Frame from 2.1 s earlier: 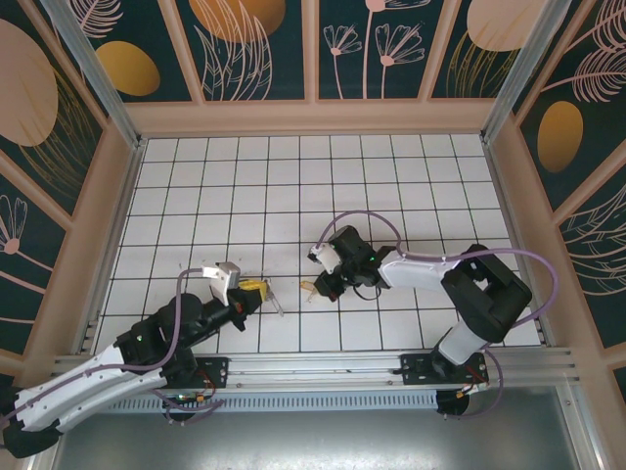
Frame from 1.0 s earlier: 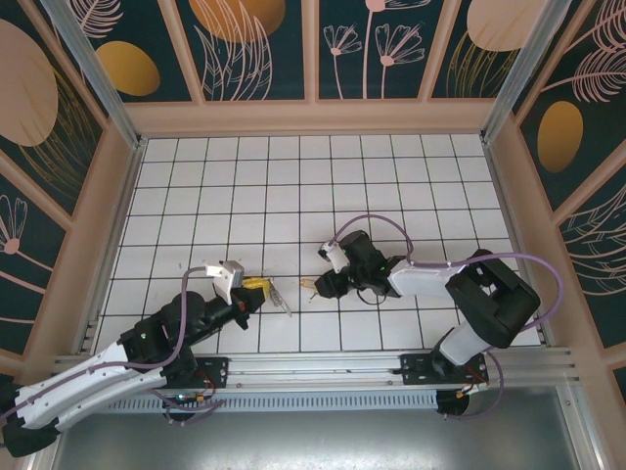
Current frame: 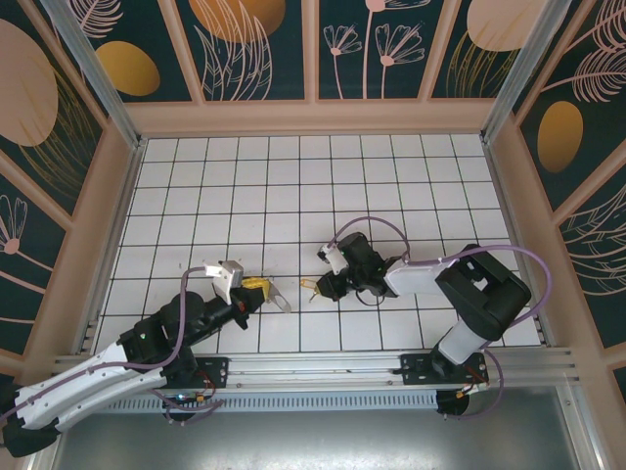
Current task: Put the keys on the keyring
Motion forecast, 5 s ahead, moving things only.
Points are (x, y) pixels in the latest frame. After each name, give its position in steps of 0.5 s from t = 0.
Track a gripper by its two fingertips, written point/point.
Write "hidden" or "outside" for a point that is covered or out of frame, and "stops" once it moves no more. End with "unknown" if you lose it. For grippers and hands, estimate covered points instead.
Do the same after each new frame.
keyring with metal tag: (279, 298) (280, 299) (291, 302) (303, 308) (303, 318) (300, 325) stops
small key with yellow head: (314, 295) (313, 284) (327, 272) (325, 279) (322, 291) (318, 304) (313, 306) (310, 307) (308, 310) stops
robot's left gripper: (268, 282)/(268, 282) (270, 283)/(270, 283) (282, 283)/(282, 283) (299, 293)/(299, 293) (298, 297)/(298, 297) (296, 308)/(296, 308) stops
robot's right gripper: (319, 286)/(320, 285) (317, 277)/(317, 277) (328, 267)/(328, 267) (328, 270)/(328, 270) (325, 282)/(325, 282) (319, 299)/(319, 299) (317, 300)/(317, 300) (311, 302)/(311, 302) (310, 306)/(310, 306) stops

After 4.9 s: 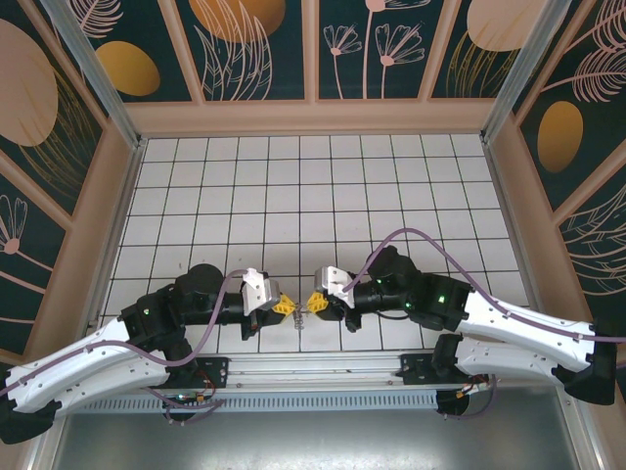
keyring with metal tag: (298, 324) (296, 323) (300, 324) (300, 324) (303, 322) (305, 315) stops
robot's left gripper: (294, 308)/(294, 308) (294, 309)/(294, 309) (294, 309)/(294, 309) (296, 308)/(296, 308) (300, 305)/(300, 305) (302, 297)/(302, 297) stops
robot's right gripper: (309, 308)/(309, 308) (307, 309)/(307, 309) (306, 310)/(306, 310) (303, 309)/(303, 309) (304, 306)/(304, 306) (306, 308)/(306, 308) (307, 307)/(307, 307) (308, 303)/(308, 303) (309, 303)/(309, 303) (309, 303)/(309, 303) (319, 298)/(319, 298)

